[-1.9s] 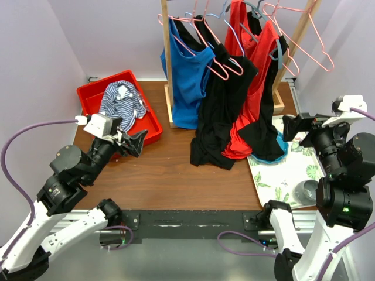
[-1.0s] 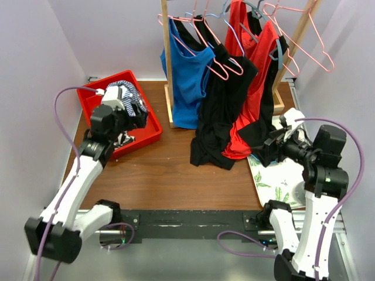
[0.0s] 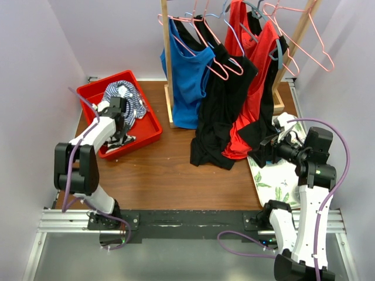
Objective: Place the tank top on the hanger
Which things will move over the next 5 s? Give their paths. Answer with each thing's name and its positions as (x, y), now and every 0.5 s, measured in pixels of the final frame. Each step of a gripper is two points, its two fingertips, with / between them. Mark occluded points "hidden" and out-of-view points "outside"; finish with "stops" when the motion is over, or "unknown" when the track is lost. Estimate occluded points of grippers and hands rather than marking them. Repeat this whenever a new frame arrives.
black-and-white striped tank top: (120, 139) (131, 99) (175, 103) (192, 162) (193, 175) (193, 176) (193, 176) (192, 172) (179, 136) (186, 160) (189, 169)
robot's left gripper: (119, 135)/(122, 133) (107, 81)/(107, 81) (158, 74)/(158, 74) (189, 131)/(189, 131) (167, 157)/(180, 164) (160, 154)/(175, 155) (171, 161)/(181, 159) (184, 153)/(184, 153) (177, 107)/(177, 107) (182, 188)/(187, 191) (168, 156)/(182, 161)
robot's right gripper: (248, 152)/(264, 139) (249, 150)/(266, 137) (250, 149)/(267, 136) (251, 150)/(266, 136) (234, 171)/(238, 152) (216, 173)/(217, 153) (200, 173)/(202, 162) (202, 161)/(202, 161) (217, 136)/(217, 136) (219, 173)/(219, 156) (203, 164)/(206, 151)

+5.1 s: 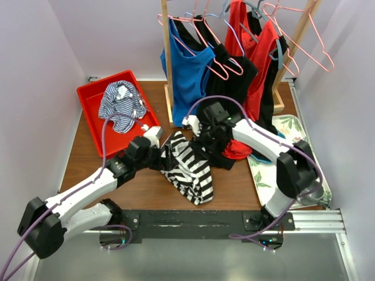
black-and-white striped tank top: (189, 169) (188, 169) (193, 169) (205, 173) (205, 173) (205, 173) (202, 170) stops
robot's left gripper: (163, 160)/(178, 162) (151, 169)/(166, 168) (164, 157)/(178, 161) (185, 156)/(195, 161) (208, 155)/(214, 160) (203, 168)/(203, 168) (170, 169)/(180, 171) (164, 158)/(178, 163) (169, 158)/(182, 165) (160, 141)/(176, 152) (154, 141)/(171, 153)
robot's right gripper: (195, 161)/(199, 149) (181, 161)/(182, 159) (219, 148)/(219, 148) (238, 182)/(242, 166) (231, 167)/(239, 156) (227, 165)/(227, 165) (199, 153)/(199, 153) (192, 162)/(194, 151) (252, 129)/(265, 120) (299, 77)/(319, 74) (312, 52)/(330, 50)

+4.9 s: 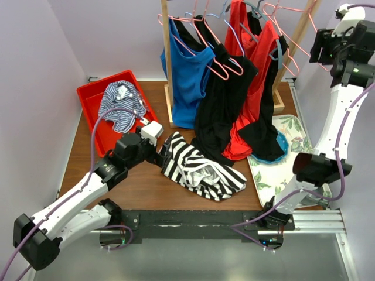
pink wire hanger: (302, 32) (302, 32) (301, 29) (314, 22) (317, 28) (328, 34) (279, 54) (235, 96) (205, 139) (205, 155) (213, 171)
robot's left gripper: (154, 141)/(171, 153) (154, 142)/(171, 153) (154, 142)/(171, 154) (154, 142)/(171, 154) (154, 142)/(171, 154) (158, 138)/(174, 152) (146, 112)/(164, 133) (150, 116)/(166, 142) (175, 124)/(182, 149) (186, 151)/(186, 152) (199, 169)/(199, 169)
robot's right gripper: (312, 50)/(331, 48) (316, 56)/(331, 55) (316, 58)/(317, 58) (329, 45)/(330, 45) (330, 67)/(330, 67) (342, 93)/(342, 93) (305, 108)/(306, 107) (269, 128)/(270, 127) (242, 156)/(242, 156) (238, 159)/(238, 159) (228, 170)/(227, 158)

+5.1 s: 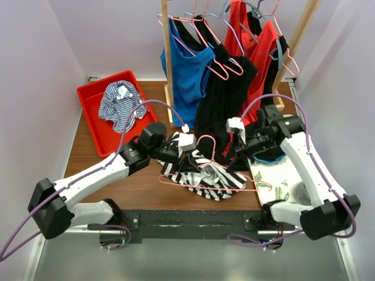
pink wire hanger: (214, 173) (227, 165) (247, 158) (250, 158) (248, 162) (243, 166) (237, 167) (220, 164) (214, 158) (214, 163) (213, 164)
robot's left gripper: (200, 170)/(200, 170) (204, 163)/(204, 167) (175, 148)/(187, 158) (179, 172)/(188, 177) (183, 172)/(189, 175) (181, 165)/(181, 165) (181, 161)/(181, 161) (192, 152)/(192, 152) (176, 140)/(190, 155) (184, 153)/(186, 175) (191, 170)/(191, 176)
robot's right gripper: (226, 171)/(224, 159) (223, 168)/(223, 168) (249, 155)/(249, 155) (252, 157)/(252, 157) (248, 162)/(248, 162) (244, 166)/(244, 166) (240, 167)/(240, 167) (223, 165)/(223, 165) (217, 159)/(217, 159) (218, 163)/(218, 163) (218, 164)/(218, 164)

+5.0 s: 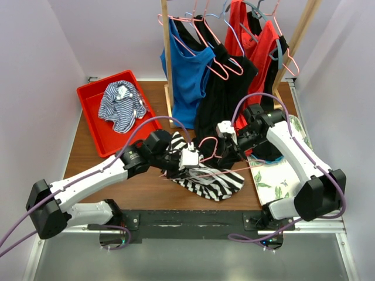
black-and-white striped tank top: (200, 170) (200, 170) (199, 170) (199, 169) (198, 167) (198, 167) (196, 168) (195, 168) (196, 165) (198, 161) (202, 156)
pink wire hanger: (213, 165) (208, 152) (199, 145) (197, 140) (192, 135) (192, 135) (189, 137) (185, 140) (184, 140) (186, 140) (191, 139)
robot's left gripper: (191, 170)/(191, 176) (187, 167)/(187, 167) (187, 163)/(187, 164) (188, 159)/(188, 159) (185, 156)/(185, 156) (184, 159)/(184, 159) (180, 159)/(180, 159) (179, 161)/(179, 161) (177, 160)/(177, 160) (175, 162)/(175, 162) (177, 159)/(178, 159)
robot's right gripper: (218, 164)/(218, 164) (226, 156)/(228, 143) (224, 172)/(227, 157) (214, 176)/(217, 160) (222, 162)/(226, 154) (241, 145)/(241, 145) (224, 155)/(226, 150) (212, 160)/(218, 151) (212, 156)/(213, 154) (229, 135)/(229, 135) (236, 119)/(236, 119)

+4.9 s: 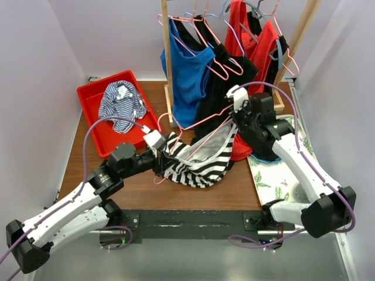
black-and-white striped tank top: (201, 157) (204, 154) (205, 153) (206, 152) (206, 155) (203, 161) (204, 164) (213, 152) (232, 120) (287, 99) (337, 112)
pink wire hanger: (190, 139) (194, 137) (195, 137) (198, 137) (203, 148) (205, 148) (208, 146) (222, 126) (268, 83) (341, 56) hidden
robot's left gripper: (178, 159)/(178, 160) (175, 155)/(175, 155) (175, 153)/(175, 153) (177, 153)/(177, 153) (183, 162)/(184, 162) (185, 161)/(185, 161) (188, 159)/(189, 160) (179, 127)/(187, 147) (144, 100)/(165, 121) (141, 110)/(163, 128) (144, 112)/(165, 130)
robot's right gripper: (235, 120)/(235, 120) (241, 117)/(241, 117) (243, 111)/(243, 111) (245, 109)/(245, 109) (237, 118)/(238, 116) (240, 142)/(247, 120) (239, 151)/(238, 137) (249, 134)/(249, 134) (293, 96)/(293, 96) (364, 101)/(364, 101) outside

